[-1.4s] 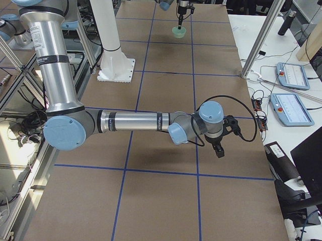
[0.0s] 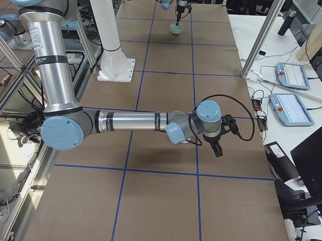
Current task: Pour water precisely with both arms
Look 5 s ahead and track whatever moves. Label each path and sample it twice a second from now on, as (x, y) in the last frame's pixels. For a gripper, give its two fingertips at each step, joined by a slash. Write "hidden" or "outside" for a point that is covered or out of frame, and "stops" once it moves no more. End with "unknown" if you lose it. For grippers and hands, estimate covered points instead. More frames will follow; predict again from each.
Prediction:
robot's left gripper: (178, 25)/(178, 25) (180, 20)/(180, 23) (188, 4)/(187, 9) outside outside outside stops
robot's right gripper: (210, 138)/(217, 154) (210, 138)/(217, 153) (206, 140)/(213, 156) (201, 138)/(207, 154) (197, 139)/(202, 154) (196, 139)/(202, 155) (195, 140)/(201, 156) (194, 144)/(199, 160) (189, 147)/(194, 163) (188, 147)/(192, 164) (186, 147)/(190, 163)

